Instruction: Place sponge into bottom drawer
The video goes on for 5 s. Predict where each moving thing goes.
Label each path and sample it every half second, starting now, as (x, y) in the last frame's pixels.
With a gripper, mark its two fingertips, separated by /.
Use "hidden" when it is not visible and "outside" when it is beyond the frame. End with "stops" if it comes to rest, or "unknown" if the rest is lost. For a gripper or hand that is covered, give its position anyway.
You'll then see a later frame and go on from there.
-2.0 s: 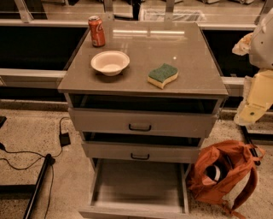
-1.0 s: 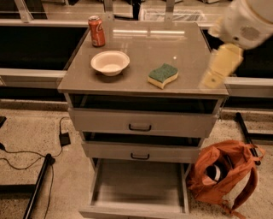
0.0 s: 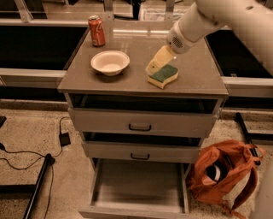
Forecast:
green and yellow sponge: (163, 76) (163, 76) (163, 76) (167, 78) (174, 80) (170, 87) (165, 95) (161, 100) (161, 100) (165, 100) (173, 99)
robot gripper: (148, 73)/(165, 42) (142, 80)/(159, 51) (145, 83)/(161, 58) (153, 83)/(161, 72) (160, 84)/(166, 74) (155, 92)/(161, 81) (151, 101)/(157, 89) (148, 108)/(154, 94) (149, 108)/(155, 94) (152, 107)/(158, 93) (160, 106)/(167, 92)

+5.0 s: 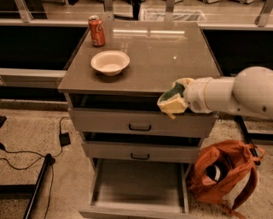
green and yellow sponge: (173, 99) (176, 107) (180, 115) (180, 125) (175, 139) (161, 162) (153, 178) (150, 182) (148, 183) (145, 185) (140, 187)
robot gripper: (160, 106)/(167, 92) (163, 115)/(170, 99) (166, 125)/(174, 106) (167, 136)/(174, 115) (162, 151)/(167, 128) (150, 174)/(154, 152) (144, 189)/(148, 169) (140, 193)/(144, 173) (139, 192)/(143, 174) (135, 192)/(140, 177) (131, 193)/(137, 180)

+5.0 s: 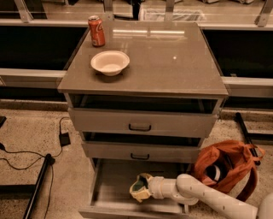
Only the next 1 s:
green and yellow sponge: (140, 187) (136, 190) (134, 190)
robot gripper: (131, 193)/(137, 180) (127, 195)/(135, 182) (125, 194)/(133, 181)

